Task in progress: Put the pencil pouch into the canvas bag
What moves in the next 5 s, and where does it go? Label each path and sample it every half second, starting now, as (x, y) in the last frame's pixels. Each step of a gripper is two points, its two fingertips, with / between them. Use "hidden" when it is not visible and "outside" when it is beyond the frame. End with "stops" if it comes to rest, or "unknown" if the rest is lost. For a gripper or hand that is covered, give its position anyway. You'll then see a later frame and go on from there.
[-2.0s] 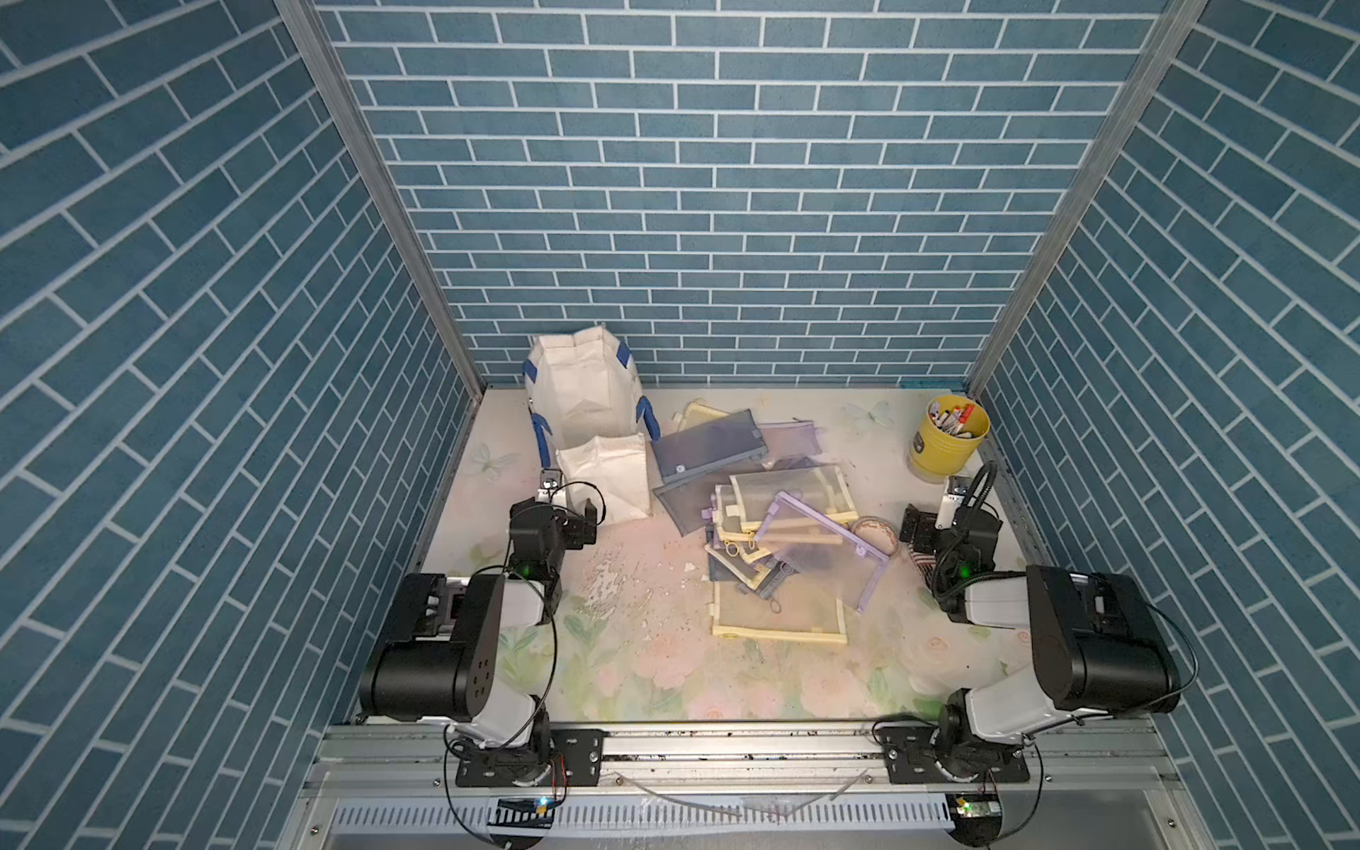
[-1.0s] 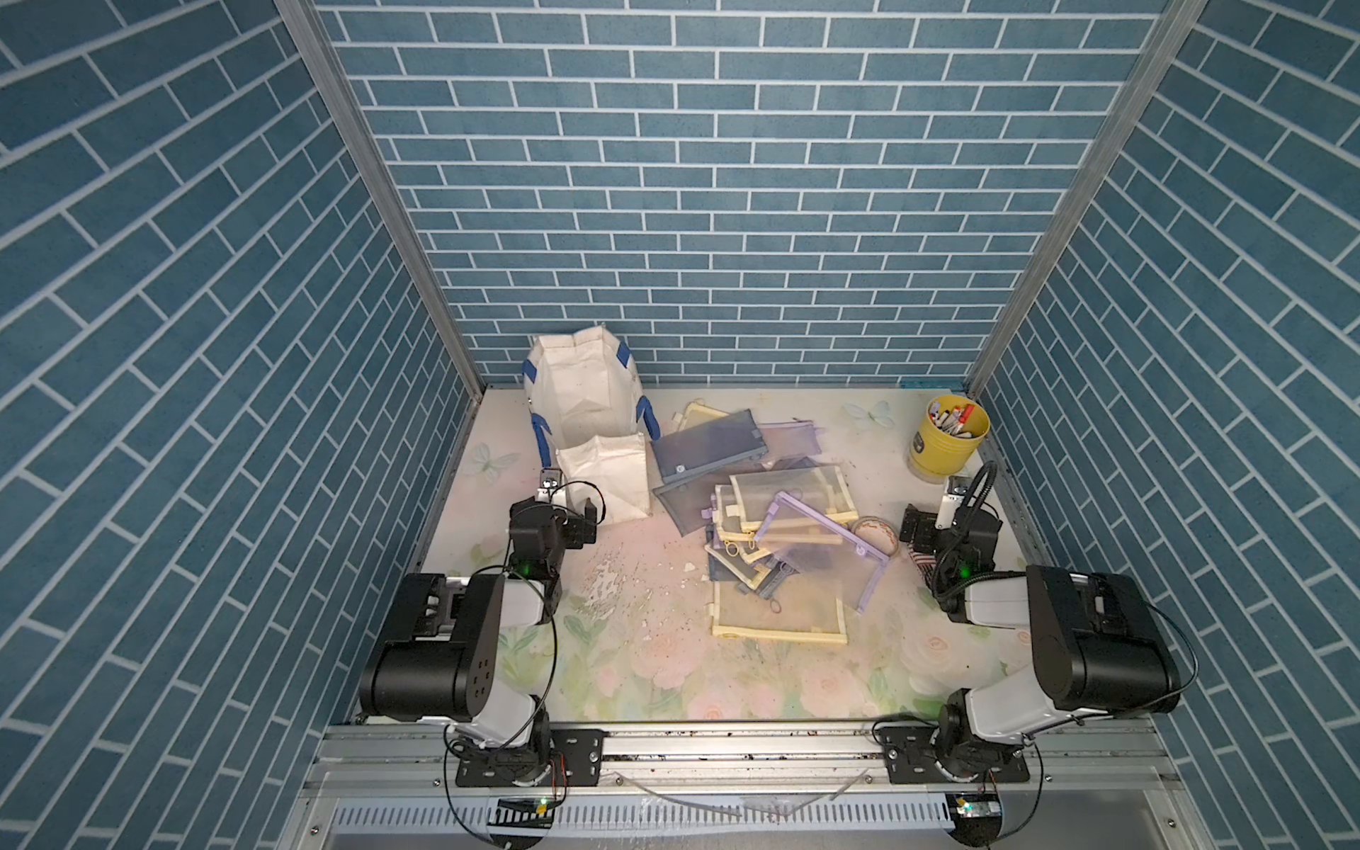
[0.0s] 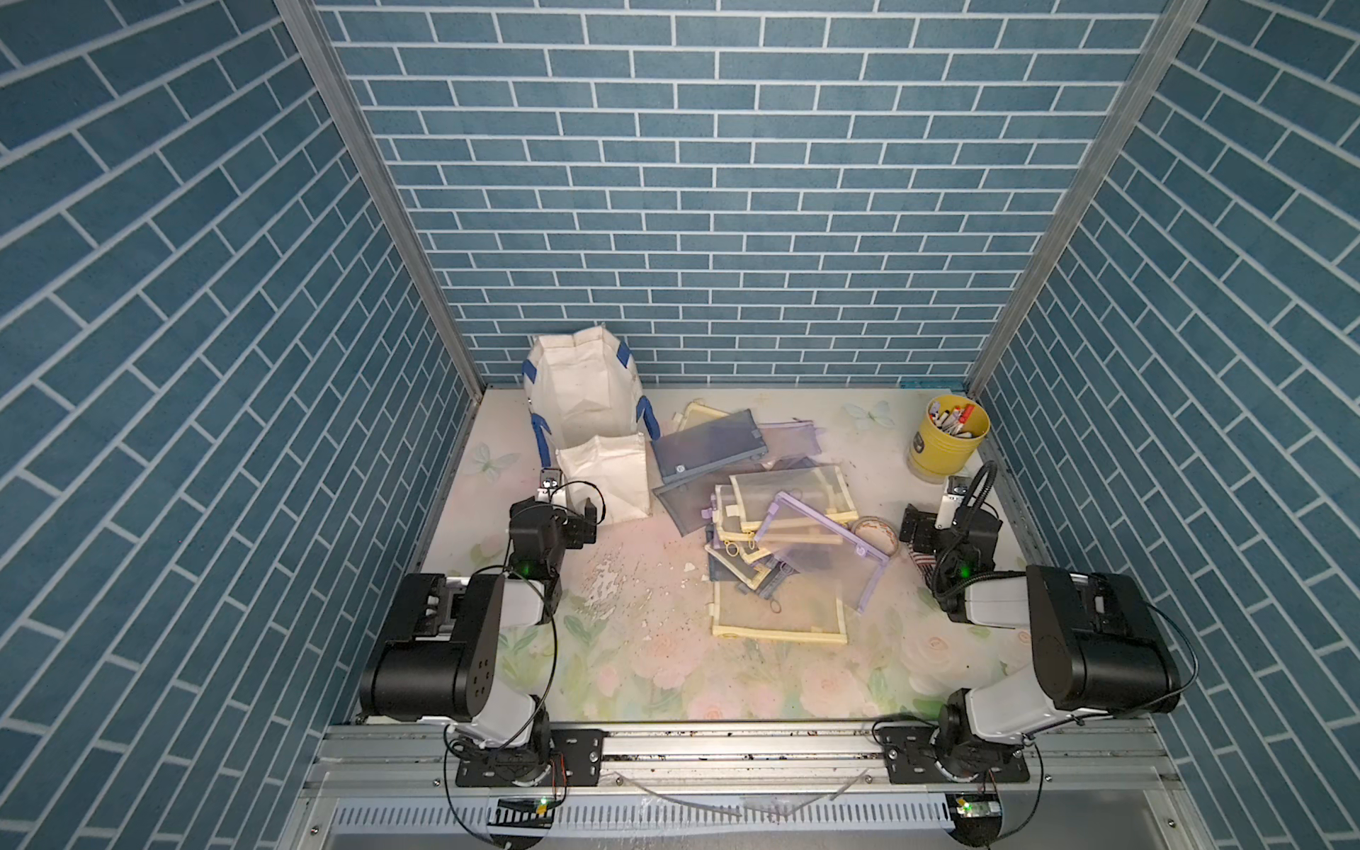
purple mesh pouch: (820, 548) (820, 548) (820, 548) (820, 548) (820, 551) (818, 557) (803, 555) (789, 548) (739, 515) (663, 466) (587, 416)
robot's left gripper: (537, 500)/(588, 502) (522, 491)/(577, 489) (535, 533)/(586, 514) (652, 586)/(703, 589) (730, 544)/(774, 541) (762, 568)/(803, 558) (786, 543)/(810, 533) (792, 538)/(793, 538) (722, 434)/(722, 434) (576, 326)/(577, 326) (562, 391)/(562, 391)
robot's right gripper: (909, 507)/(961, 515) (917, 488)/(973, 495) (914, 497)/(972, 511) (856, 489)/(905, 504) (824, 509)/(862, 523) (818, 532)/(850, 546) (822, 551)/(829, 554) (816, 544)/(818, 545) (822, 490)/(848, 499) (801, 479)/(833, 485) (802, 483)/(834, 489)

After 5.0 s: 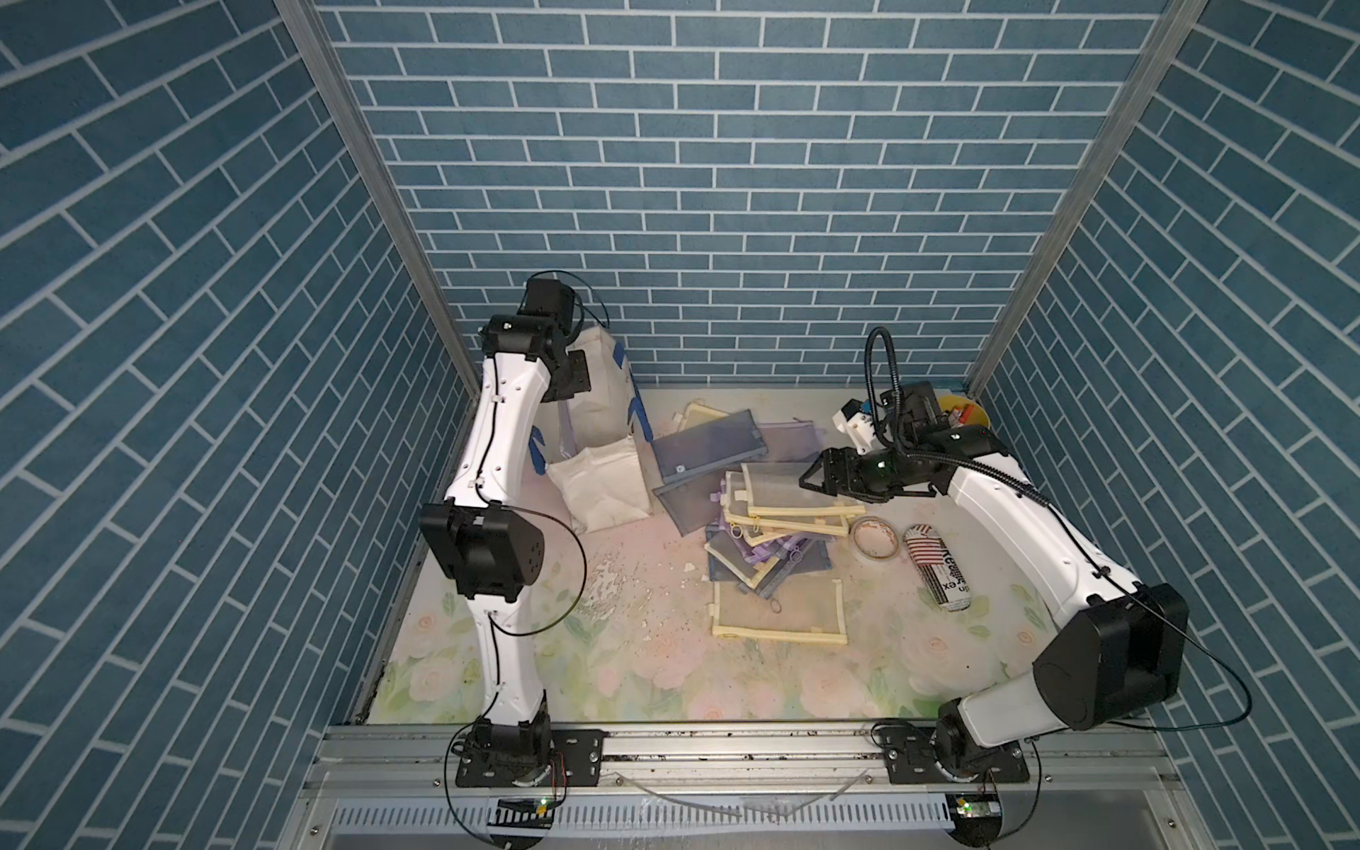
purple mesh pouch: (587, 416) (593, 433) stops
yellow-trimmed mesh pouch: (801, 489) (801, 489) (801, 489) (800, 492) (793, 496) (786, 499) (787, 508) (790, 522) (797, 529) stops
robot's left gripper: (562, 391)/(562, 391) (547, 398)/(584, 393) (699, 472)/(740, 478) (766, 519)/(799, 511) (749, 518)/(779, 508) (740, 520)/(770, 511) (740, 520)/(770, 510) (741, 513)/(770, 503) (754, 514)/(782, 504) (753, 519)/(779, 510) (764, 519)/(787, 510)
robot's right gripper: (802, 483)/(834, 489) (805, 480)/(838, 486) (825, 464)/(858, 477) (821, 477)/(849, 485) (819, 532)/(827, 534) (804, 464)/(831, 470) (795, 464)/(824, 470) (804, 520)/(820, 525) (792, 521)/(807, 527) (810, 512)/(827, 520) (802, 523)/(811, 527)

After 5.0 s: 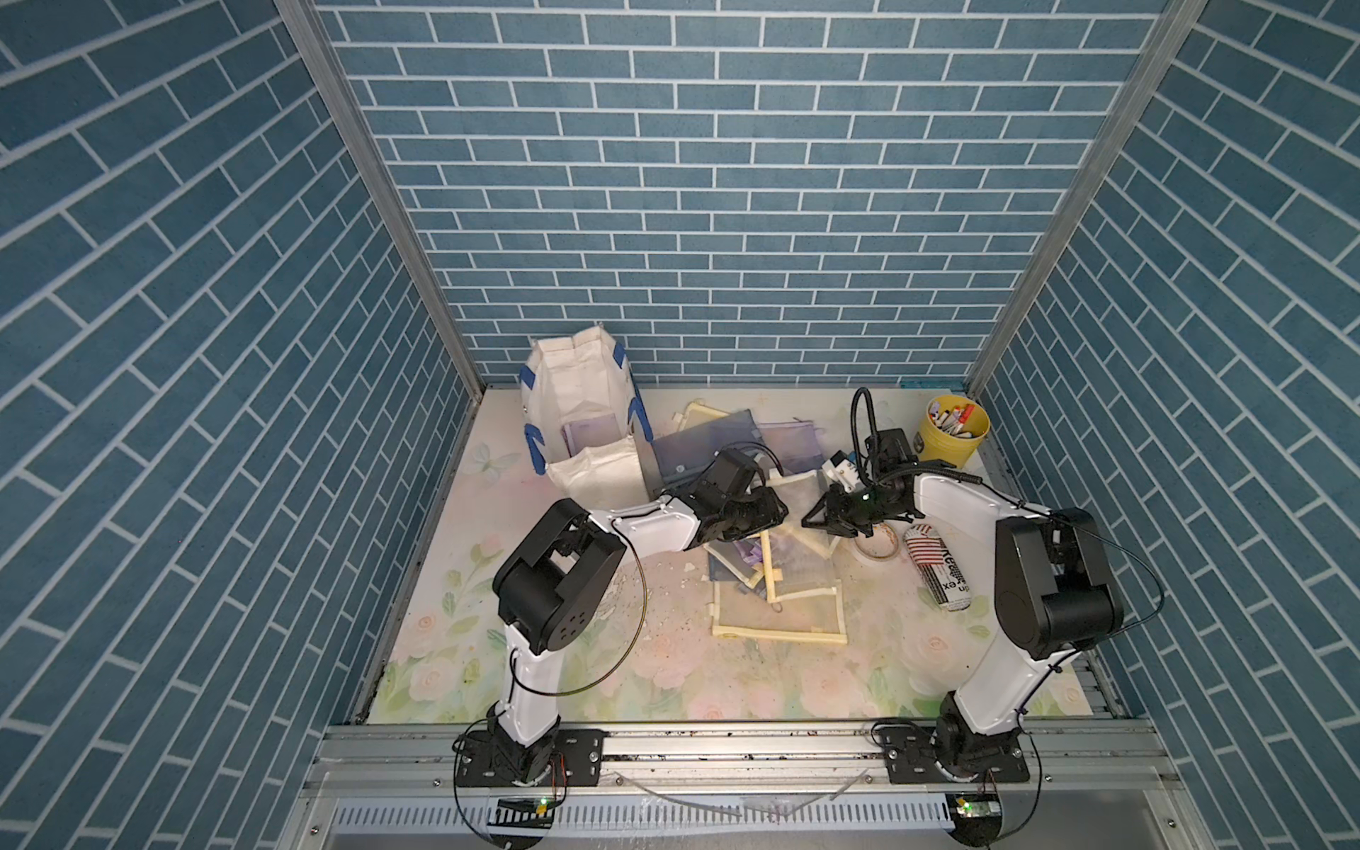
yellow-trimmed mesh pouch: (799, 538) (794, 523) (789, 494) (783, 478) (763, 488) (732, 467) (645, 402) (603, 403) (590, 417) (589, 428) (583, 434)
robot's left gripper: (764, 520)/(787, 511) (753, 523)/(788, 510) (764, 514)/(801, 512) (739, 511)/(772, 508) (755, 499)/(772, 496) (721, 479)/(722, 479) (627, 384)/(627, 384) (562, 372)/(562, 372) (573, 409)/(574, 409) (562, 415)/(571, 413) (590, 404)/(627, 403)
robot's right gripper: (803, 523)/(810, 527) (806, 506)/(806, 506) (796, 469)/(796, 469) (796, 461)/(796, 462) (777, 471)/(777, 471) (774, 455)/(778, 458) (772, 434)/(804, 444) (787, 456)/(822, 465) stops

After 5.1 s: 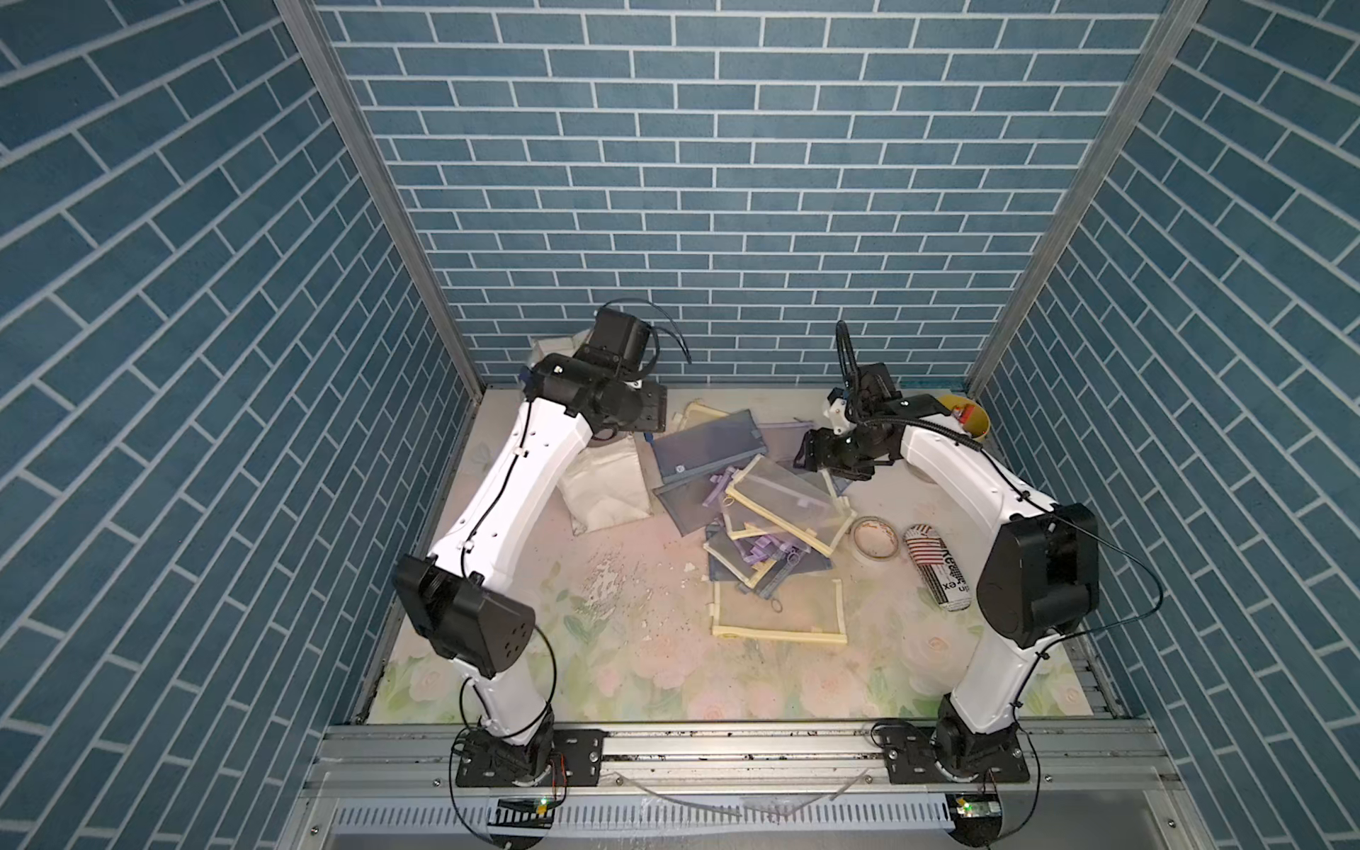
robot's left gripper: (618, 412)/(658, 413) (720, 525)/(758, 525) (742, 518)/(774, 511) (747, 518)/(774, 510) (728, 526)/(750, 518) (736, 525)/(756, 518) (729, 525)/(755, 515) (725, 510)/(750, 501) (738, 518)/(743, 516) (738, 519)/(740, 518) (734, 480)/(767, 469)
robot's right gripper: (796, 464)/(831, 471) (797, 479)/(829, 487) (795, 512)/(818, 518) (783, 525)/(794, 529) (776, 517)/(795, 523) (770, 507)/(779, 511) (782, 504)/(783, 504) (789, 513)/(790, 514) (791, 522)/(797, 524) (804, 521)/(805, 521) (795, 479)/(796, 479)

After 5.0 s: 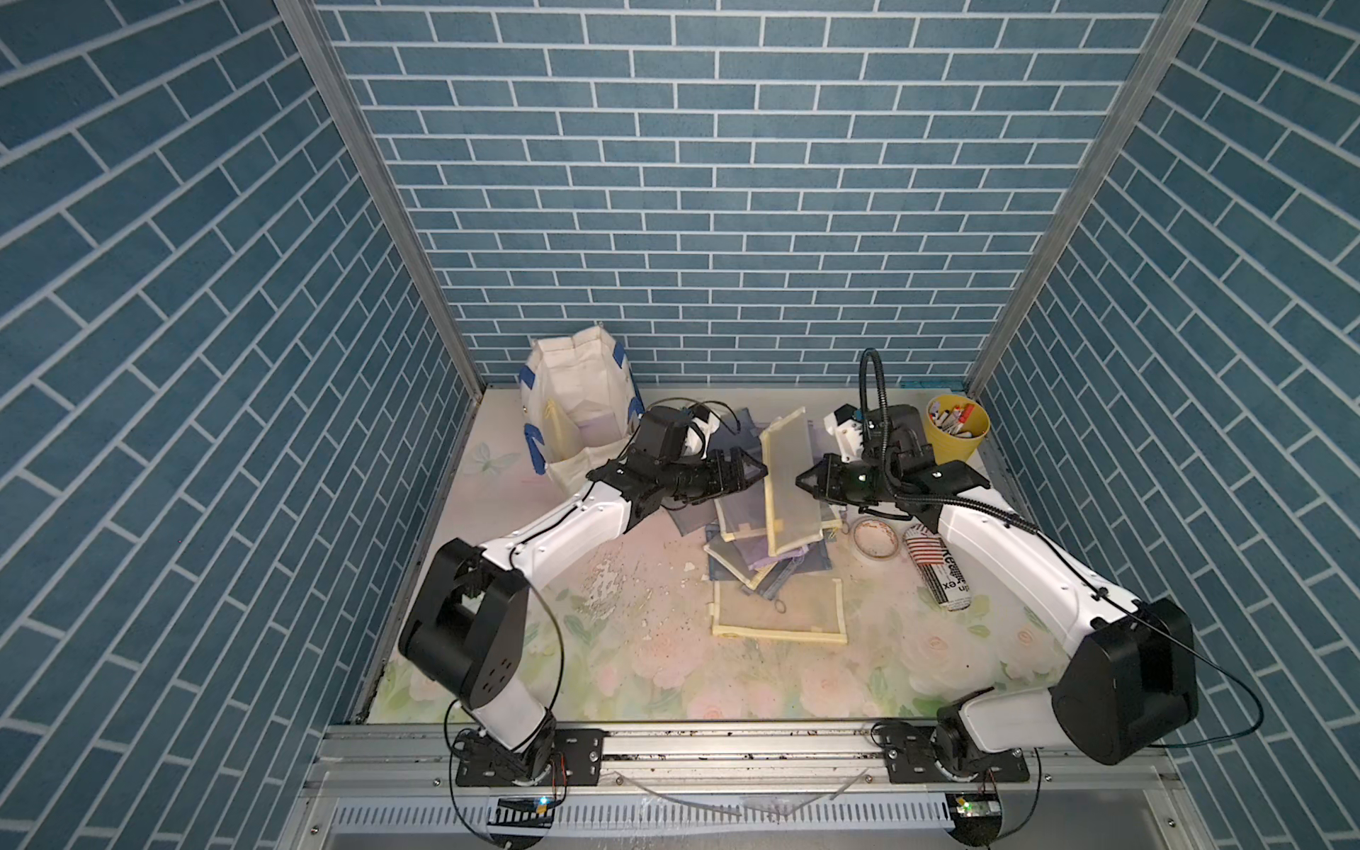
yellow-trimmed mesh pouch: (793, 480) (767, 460) (742, 440) (629, 380) (570, 365) (595, 408) (595, 430) stops
robot's left gripper: (733, 483)/(766, 472) (731, 466)/(759, 454) (734, 440)/(735, 440) (625, 382)/(626, 382) (563, 365)/(564, 365) (593, 399)/(593, 399) (571, 415)/(605, 406) (656, 431)/(700, 437) (724, 517)/(757, 510) (736, 518)/(764, 509) (738, 521)/(764, 512)
robot's right gripper: (797, 482)/(798, 482) (769, 446)/(769, 446) (761, 439)/(762, 439) (771, 442)/(798, 450) (780, 458)/(811, 465) (785, 458)/(816, 466) (789, 456)/(819, 464) (785, 467)/(813, 478) (775, 480)/(796, 491) (766, 493)/(784, 504) (763, 505)/(767, 508)

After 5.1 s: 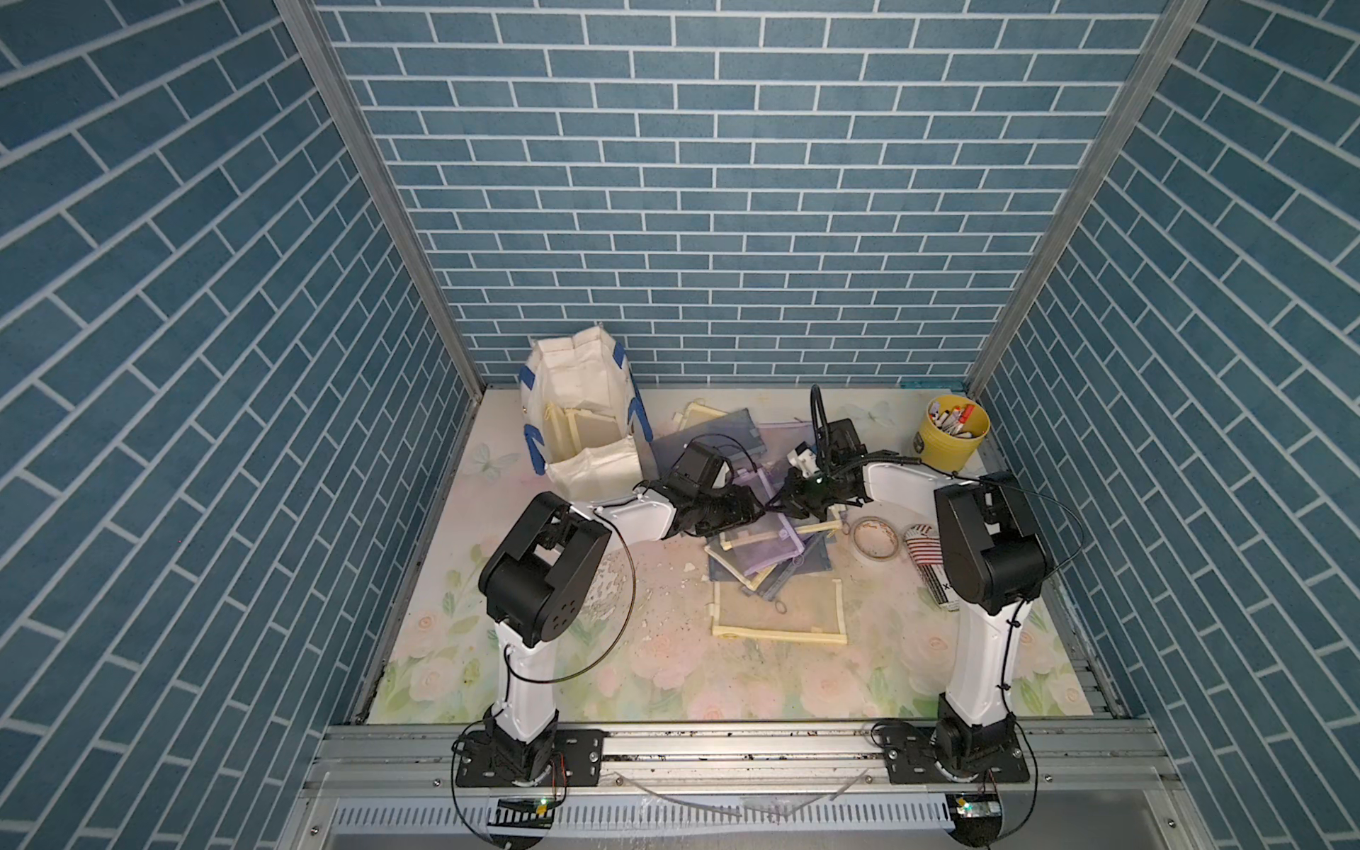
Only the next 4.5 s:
purple mesh pouch: (757, 518) (765, 493) (750, 453) (744, 433) (667, 404) (593, 372) (587, 404) (591, 428) (593, 440) (593, 440)
robot's left gripper: (737, 520)/(764, 511) (711, 485)/(748, 473) (712, 463)/(743, 451) (727, 441)/(729, 440) (659, 388)/(659, 388) (580, 352)/(581, 352) (585, 387)/(585, 387) (586, 421)/(602, 417) (568, 392)/(612, 388) (730, 467)/(773, 473)
robot's right gripper: (765, 508)/(766, 509) (771, 473)/(772, 474) (762, 432)/(762, 433) (757, 418)/(759, 420) (754, 426)/(784, 438) (768, 433)/(807, 447) (766, 444)/(806, 456) (767, 444)/(806, 456) (784, 465)/(827, 481) (786, 518)/(824, 540)

